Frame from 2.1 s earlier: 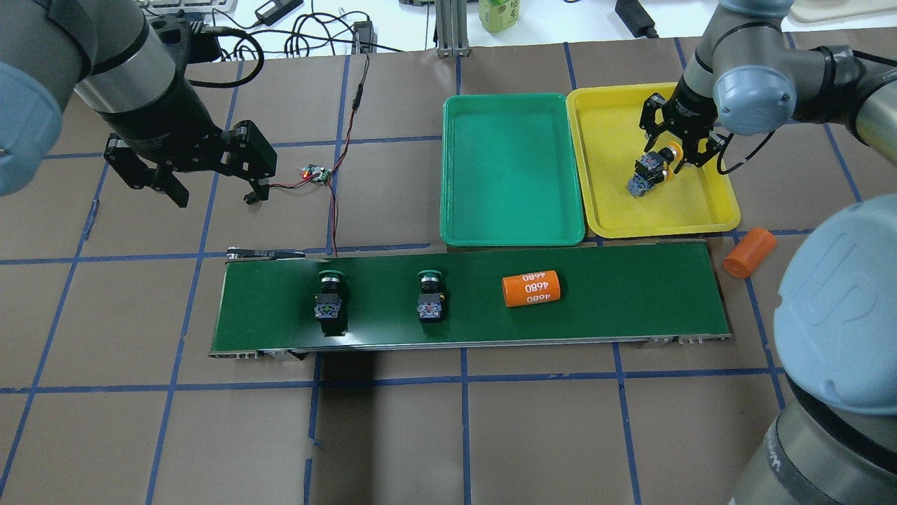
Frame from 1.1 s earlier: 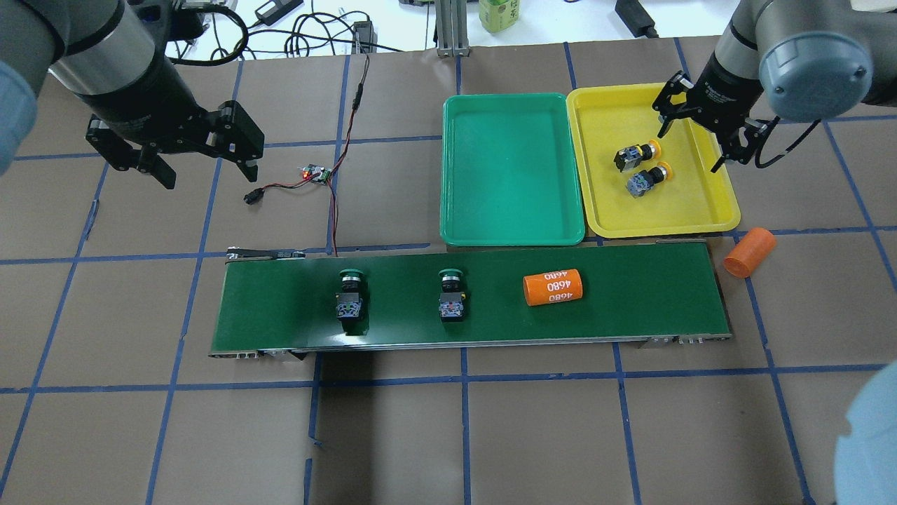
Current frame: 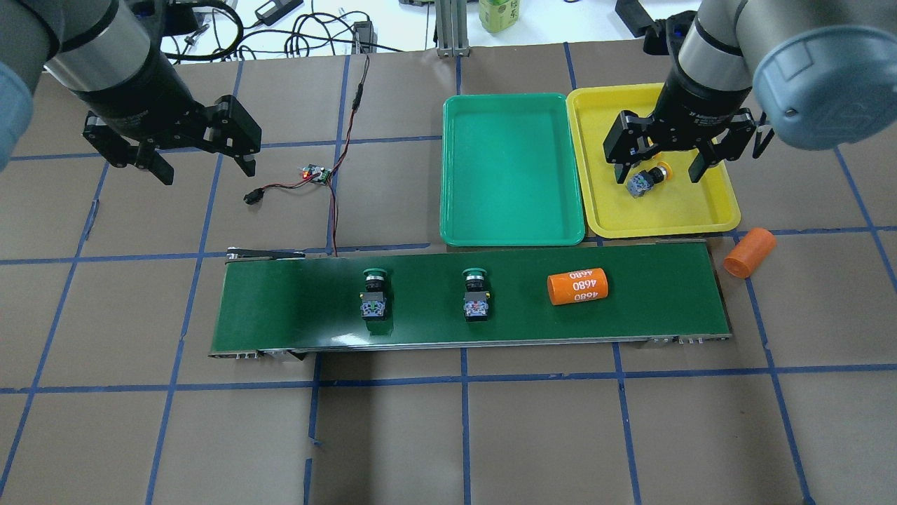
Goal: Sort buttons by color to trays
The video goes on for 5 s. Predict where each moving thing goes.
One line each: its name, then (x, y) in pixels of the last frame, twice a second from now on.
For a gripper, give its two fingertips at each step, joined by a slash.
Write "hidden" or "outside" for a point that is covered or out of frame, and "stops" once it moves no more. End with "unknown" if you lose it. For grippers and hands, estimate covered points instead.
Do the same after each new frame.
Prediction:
green-capped push button: (475, 293) (486, 293) (497, 293) (509, 292) (520, 291) (532, 291) (544, 290) (556, 290) (567, 290) (577, 290) (581, 288)
green-capped push button: (373, 295) (384, 293) (395, 293) (406, 292) (418, 291) (429, 291) (441, 290) (452, 290) (464, 290) (475, 290) (485, 289)
orange cylinder marked 4680: (577, 286) (589, 286) (600, 285) (611, 285) (623, 284) (635, 284) (648, 283) hidden hidden hidden (698, 282)
robot's right gripper: (622, 177)/(690, 177) (616, 193)/(682, 191) (615, 201)/(679, 197) (607, 215)/(671, 212) (603, 219)/(665, 216) (583, 234)/(643, 229) (565, 243)/(624, 236) (552, 265)/(608, 259) (550, 289)/(604, 283) (550, 296)/(603, 290) (566, 289)/(590, 286)

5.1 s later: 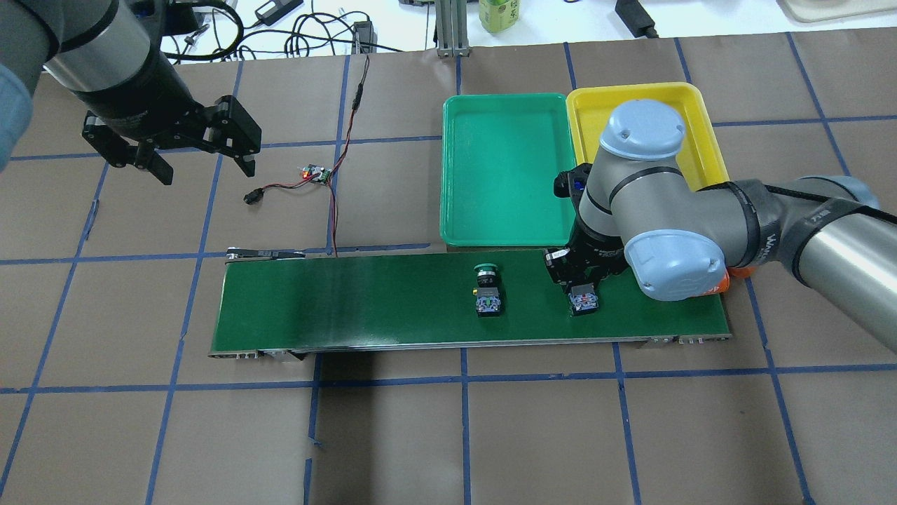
green-capped push button: (582, 288) (579, 213) (558, 178) (544, 184) stops
green-capped push button: (486, 289) (499, 289) (510, 288) (521, 288) (533, 288) (544, 288) (554, 288) (565, 288) (576, 287) (585, 286) (590, 282)
orange cylinder marked 4680: (698, 282) (708, 281) (727, 279) (759, 281) (786, 294) (800, 308) (810, 318) (817, 325) (823, 331) stops
robot's right gripper: (567, 285)/(590, 282) (569, 212)/(592, 209) (548, 177)/(569, 174) (531, 174)/(564, 170) (552, 175)/(606, 168) (595, 211)/(659, 202) (582, 263)/(644, 257) (568, 280)/(627, 276) (561, 285)/(617, 281) (565, 294)/(611, 292) (576, 289)/(600, 287)

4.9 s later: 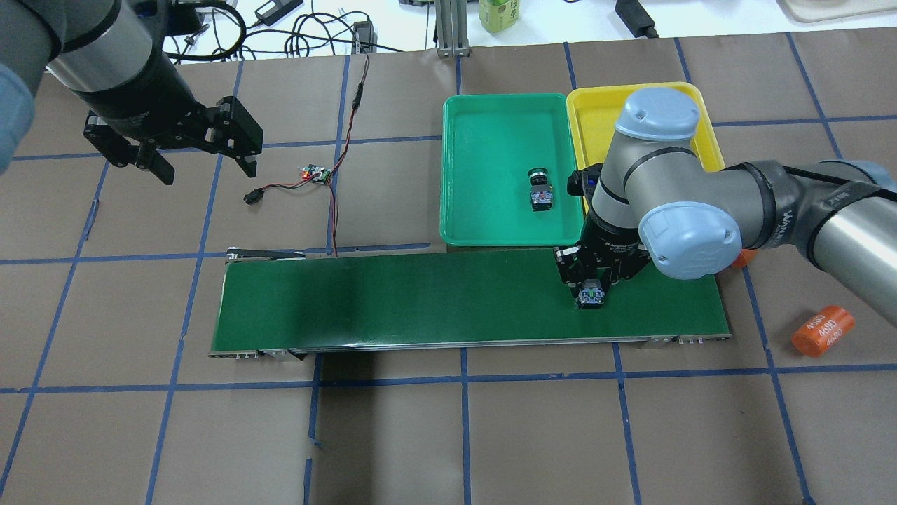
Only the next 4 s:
green-capped push button: (590, 283) (570, 238) (530, 175) (518, 175) (514, 181) (505, 185) stops
robot's right gripper: (576, 291)/(600, 290) (566, 229)/(591, 228) (513, 180)/(535, 179) (507, 182)/(527, 180) (510, 183)/(544, 179) (517, 164)/(567, 161) (579, 170)/(641, 171) (636, 201)/(715, 200) (638, 208)/(718, 209)

